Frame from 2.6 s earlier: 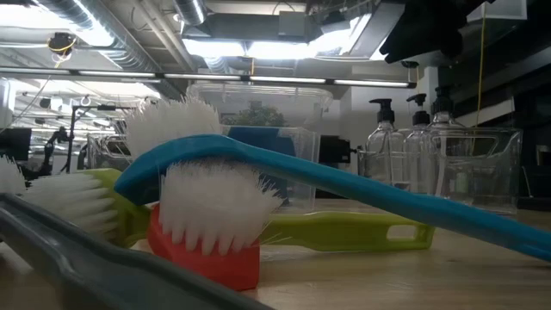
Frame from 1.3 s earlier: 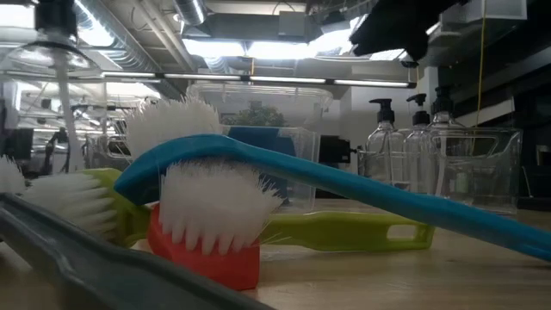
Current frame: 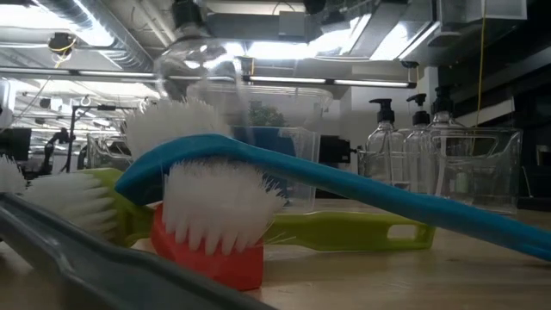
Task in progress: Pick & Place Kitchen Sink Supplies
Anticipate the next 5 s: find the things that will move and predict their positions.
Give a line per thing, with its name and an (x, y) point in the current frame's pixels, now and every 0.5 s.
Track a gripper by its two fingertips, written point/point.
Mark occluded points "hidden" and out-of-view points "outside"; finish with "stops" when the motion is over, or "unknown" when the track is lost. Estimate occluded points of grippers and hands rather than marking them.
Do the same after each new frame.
clear pump bottle: (202, 93) (257, 76) (278, 67) (300, 59) (318, 52) (350, 39) (385, 37) (393, 65) (402, 93) (408, 114) (408, 125)
left gripper: (175, 9)/(200, 5) (214, 3)/(237, 0) outside outside outside outside outside outside outside (155, 31)/(163, 32) (155, 31)/(163, 32)
right gripper: (310, 12)/(331, 22) (302, 12)/(324, 17) (278, 8)/(304, 10) (255, 3)/(284, 3) outside outside outside outside outside (371, 47)/(378, 66) (366, 60)/(378, 75)

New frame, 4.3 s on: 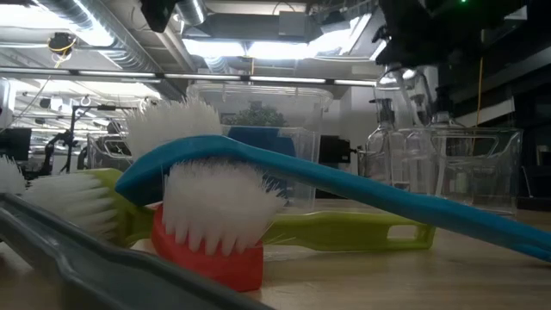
clear pump bottle: (407, 110) (408, 121) (409, 131) (409, 139) (411, 141) stops
right gripper: (373, 41)/(377, 63) (368, 55)/(378, 72) (364, 68)/(379, 81) (365, 80)/(383, 87) (376, 87)/(392, 89) (384, 93)/(398, 91) (386, 97)/(400, 95) (389, 100)/(402, 99) (399, 95)/(411, 96) (424, 77)/(434, 76) (440, 56)/(449, 57)

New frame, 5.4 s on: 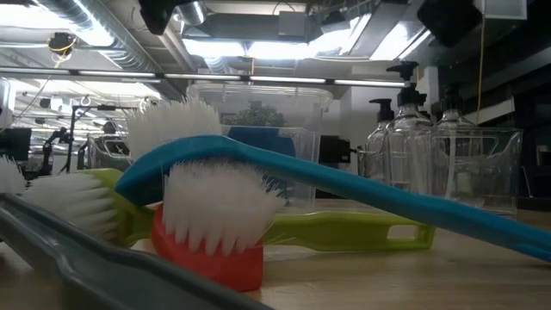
left gripper: (154, 34)/(162, 34) (154, 34)/(162, 35) (154, 34)/(162, 35) (158, 37)/(174, 34) (176, 48)/(228, 28) (182, 51)/(236, 40) (190, 46)/(242, 39) (211, 34)/(250, 22) outside outside (194, 26)/(245, 6)

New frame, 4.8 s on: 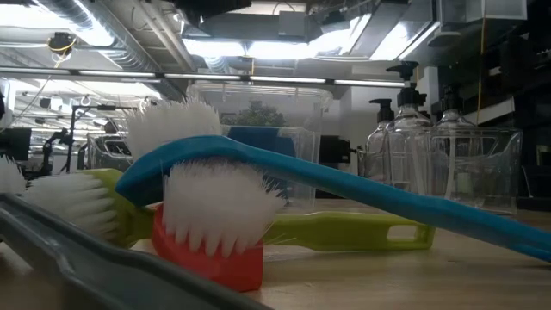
clear plastic bin with handles: (131, 167) (131, 167) (131, 167) (131, 167) (131, 167) (131, 167) (131, 167) (120, 165) (100, 161) (74, 155) (66, 151)
left gripper: (194, 26)/(245, 6) outside outside outside outside (136, 104)/(145, 104) (119, 131)/(128, 129) (103, 142)/(113, 142) (68, 144)/(82, 146) (19, 127)/(33, 128) (0, 112)/(7, 110)

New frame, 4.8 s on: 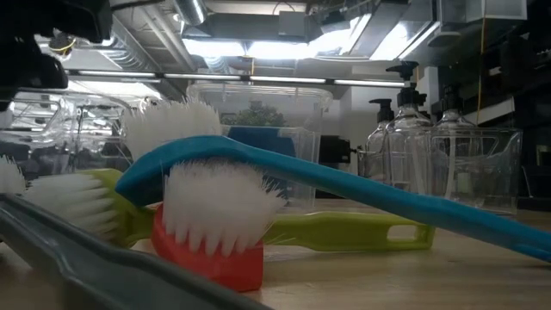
blue dish brush: (297, 172) (297, 172) (297, 172) (297, 172) (297, 172) (297, 172) (297, 172) (296, 172) (295, 172) (288, 180) (261, 191)
red dish brush: (214, 224) (214, 224) (214, 224) (214, 224) (214, 224) (214, 224) (214, 224) (214, 224) (214, 224) (233, 222) (262, 222)
left gripper: (0, 112)/(7, 110) outside outside outside (158, 79)/(213, 89) (183, 81)/(225, 85) (226, 83)/(246, 78) (210, 95)/(249, 100) (153, 114)/(242, 139) (148, 153)/(218, 168) (164, 173)/(197, 174)

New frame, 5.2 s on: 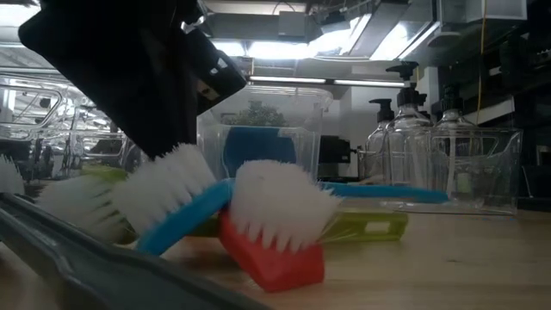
blue dish brush: (245, 194) (248, 188) (247, 188) (240, 196) (237, 200) (237, 200) (228, 201) (226, 203) (243, 179) (251, 96) (245, 15)
red dish brush: (274, 223) (276, 225) (281, 226) (287, 227) (290, 227) (290, 227) (290, 228) (283, 226) (273, 224) stops
left gripper: (168, 172)/(191, 172) (175, 153)/(196, 153) (195, 137)/(212, 135) (233, 123)/(246, 117) (261, 144)/(290, 137) (258, 177)/(298, 174) (251, 192)/(290, 193) (250, 194)/(287, 199) (262, 174)/(289, 179) (280, 101)/(300, 102) (280, 31)/(300, 31)

